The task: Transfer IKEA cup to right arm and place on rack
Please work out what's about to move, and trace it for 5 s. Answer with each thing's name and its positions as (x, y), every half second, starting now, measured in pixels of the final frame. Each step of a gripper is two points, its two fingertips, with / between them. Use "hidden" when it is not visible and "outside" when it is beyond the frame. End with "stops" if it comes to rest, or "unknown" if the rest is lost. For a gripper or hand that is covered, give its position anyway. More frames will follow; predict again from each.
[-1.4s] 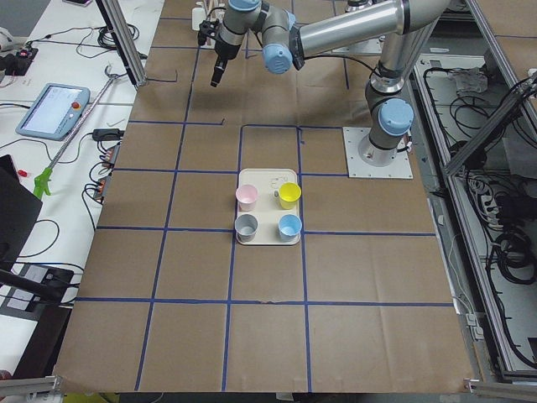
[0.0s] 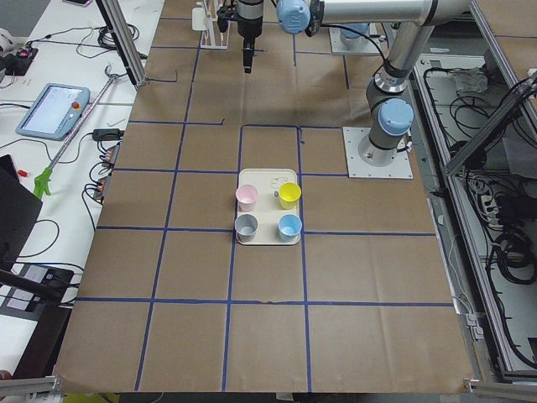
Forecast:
robot's right gripper: outside outside outside outside outside outside outside outside (261, 2)/outside outside outside

